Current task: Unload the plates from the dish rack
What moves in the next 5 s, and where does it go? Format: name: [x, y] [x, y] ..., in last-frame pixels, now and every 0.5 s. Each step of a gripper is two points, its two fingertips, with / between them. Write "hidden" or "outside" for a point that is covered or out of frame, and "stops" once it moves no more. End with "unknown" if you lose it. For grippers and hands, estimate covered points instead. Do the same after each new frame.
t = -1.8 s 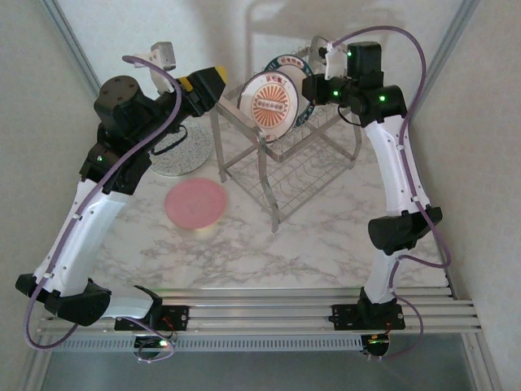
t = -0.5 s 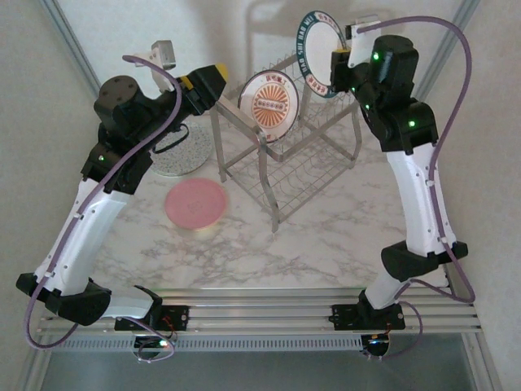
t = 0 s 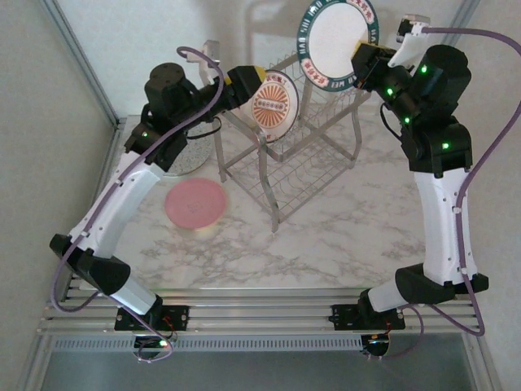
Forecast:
white plate with green rim: [338, 41] [304, 46] [297, 50] [292, 47] [263, 41] [186, 60] [171, 147] [185, 196] [191, 202] [195, 202] [196, 202]
robot's left gripper: [253, 80]/[265, 73] [268, 78]/[276, 68] [271, 71]/[273, 68] [272, 68]/[272, 67] [243, 60]/[243, 59] [173, 85]/[173, 84] [160, 168]/[160, 167] [174, 214]/[175, 213] [179, 213]/[179, 212] [183, 213]/[183, 212] [184, 213]/[184, 212]
robot's right gripper: [358, 46]/[361, 46] [328, 50]/[329, 50] [317, 56]/[318, 56] [314, 53]/[319, 57] [312, 61]/[329, 60] [304, 84]/[328, 69] [276, 132]/[297, 104] [260, 157]/[278, 126] [257, 157]/[275, 126] [254, 159]/[272, 128] [252, 160]/[270, 129]

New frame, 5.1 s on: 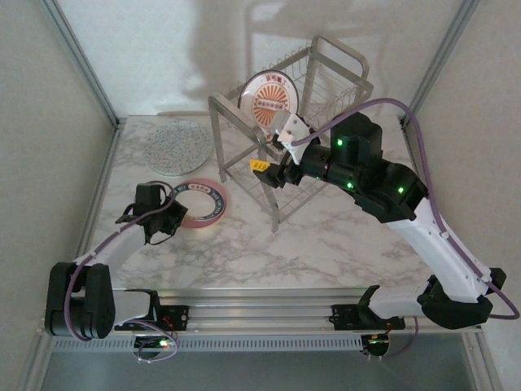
white plate with orange sunburst: [269, 107] [269, 107] [269, 107] [269, 107] [269, 107] [269, 107] [269, 107] [269, 107] [269, 107] [268, 106] [278, 93]
robot's left gripper: [184, 213]/[185, 212] [182, 216]/[187, 207] [179, 218]/[185, 207] [176, 219]/[184, 206] [169, 208]/[178, 193] [162, 138]/[170, 122] [174, 97]/[182, 85] [189, 87]/[197, 77] [200, 81]/[211, 74] stops
robot's right gripper: [252, 160]/[269, 129] [251, 161]/[268, 130] [249, 161]/[267, 129] [247, 163]/[264, 130] [256, 131]/[282, 101] [292, 69]/[322, 65] [282, 85]/[301, 87] [281, 91]/[291, 93] [280, 93]/[287, 94] [279, 95]/[283, 95] [280, 93]/[282, 93]

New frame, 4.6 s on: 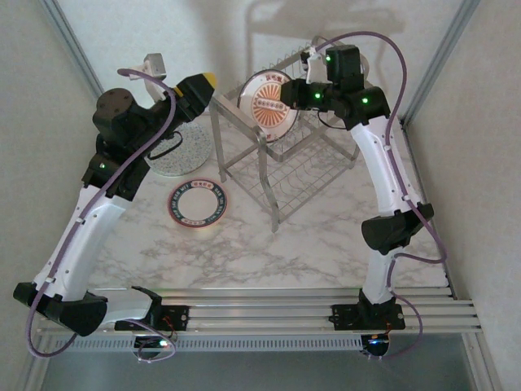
white plate with orange sunburst: [268, 106] [280, 89] [292, 73] [301, 59] [295, 57] [292, 55] [291, 55] [238, 72] [163, 107] [175, 147] [187, 187]
robot's left gripper: [203, 83]/[214, 77] [203, 83]/[214, 76] [203, 82]/[213, 75] [243, 89]/[251, 79] [264, 85]/[269, 75] [269, 81]/[270, 79] [268, 77]/[268, 76] [205, 74]/[205, 74] [153, 134]/[153, 133] [167, 202]/[167, 201] [178, 217]/[179, 216]
robot's right gripper: [280, 94]/[282, 95] [279, 92]/[281, 92] [295, 75]/[297, 74] [324, 47]/[327, 47] [319, 47]/[321, 48] [311, 50]/[313, 51] [308, 46]/[320, 53] [315, 59]/[337, 55] [258, 117]/[284, 90] [238, 154]/[260, 118] [228, 172]/[246, 136]

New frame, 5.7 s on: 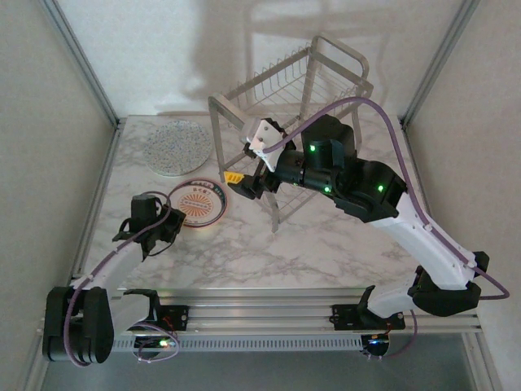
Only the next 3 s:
robot's left gripper: [183, 217]/[183, 217] [184, 217]/[185, 214] [182, 220]/[186, 210] [178, 220]/[183, 210] [165, 217]/[175, 198] [139, 196]/[152, 169] [110, 215]/[131, 190]
robot's right gripper: [227, 173]/[244, 136] [226, 174]/[243, 137] [226, 174]/[243, 137] [225, 174]/[242, 137] [233, 158]/[256, 123] [377, 123]/[420, 130] [363, 201]/[394, 206]

